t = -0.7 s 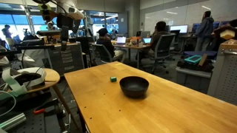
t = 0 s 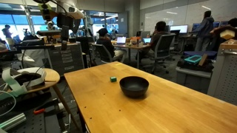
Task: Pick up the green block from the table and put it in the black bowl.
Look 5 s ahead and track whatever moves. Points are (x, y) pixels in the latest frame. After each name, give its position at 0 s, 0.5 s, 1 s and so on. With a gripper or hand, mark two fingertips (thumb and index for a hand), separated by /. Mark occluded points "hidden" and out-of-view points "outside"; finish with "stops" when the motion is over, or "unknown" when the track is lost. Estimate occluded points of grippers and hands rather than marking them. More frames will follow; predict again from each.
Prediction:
human hand: outside outside (22, 55)/(22, 57) (29, 56)/(31, 58) (33, 56)/(35, 57) (26, 48)/(29, 49) (20, 44)/(24, 44) (26, 53)/(29, 56) (28, 56)/(31, 60) stops
gripper: (65, 49)/(64, 50) (65, 49)/(64, 50) (71, 46)/(70, 48) (86, 41)/(84, 43) (97, 43)/(92, 44) (100, 43)/(93, 44) (100, 44)/(93, 44) (109, 53)/(103, 53) (115, 67)/(110, 64) (118, 74)/(114, 70) (115, 77)/(111, 72)

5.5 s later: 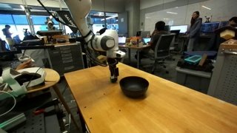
green block: (113, 79) (113, 79) (114, 77) (117, 73) (124, 72) (130, 73) (132, 76) (133, 82) (134, 86) (134, 89) (134, 89)
human hand: (29, 61)/(31, 64) (29, 58)/(31, 62) (29, 56)/(31, 59) (33, 56)/(35, 60) (36, 59)/(39, 63) (37, 62)/(39, 65) outside outside outside outside (35, 59)/(37, 63)
gripper: (116, 80)/(112, 76) (116, 81)/(114, 78) (116, 79)/(114, 77) (119, 75)/(117, 73) (127, 73)/(125, 71) (134, 74)/(132, 72) (135, 78)/(133, 76) (136, 85)/(135, 82) (135, 90)/(134, 87) (137, 89)/(134, 83) (139, 83)/(135, 77)

